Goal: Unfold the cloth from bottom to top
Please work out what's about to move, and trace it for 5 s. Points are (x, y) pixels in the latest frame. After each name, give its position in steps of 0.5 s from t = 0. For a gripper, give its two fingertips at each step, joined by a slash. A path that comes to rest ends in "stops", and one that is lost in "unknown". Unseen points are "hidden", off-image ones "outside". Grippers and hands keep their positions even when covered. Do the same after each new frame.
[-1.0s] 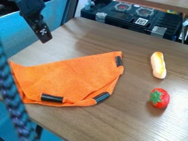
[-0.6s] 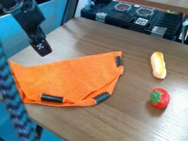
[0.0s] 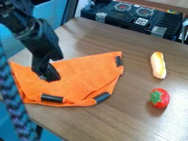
orange cloth: (68, 80) (68, 80) (68, 80) (68, 80) (68, 78) (68, 78) (68, 78) (68, 78) (68, 77) (68, 75) (67, 71)
black robot gripper: (55, 80)/(59, 59) (55, 103)/(61, 81) (47, 114)/(58, 91) (52, 111)/(60, 94) (57, 102)/(61, 94) (55, 103)/(61, 91) (53, 105)/(60, 89) (56, 97)/(59, 94) (56, 83)/(58, 80) (55, 60)/(57, 58) (56, 43)/(57, 42)

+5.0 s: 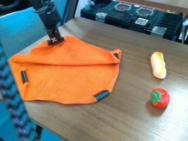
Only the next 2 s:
orange cloth: (67, 71) (67, 66) (68, 64) (69, 63) (70, 63)
black robot gripper: (56, 43)/(57, 42) (59, 35)/(60, 33) (57, 31)/(59, 30) (56, 28)/(58, 26) (56, 26)/(58, 24)

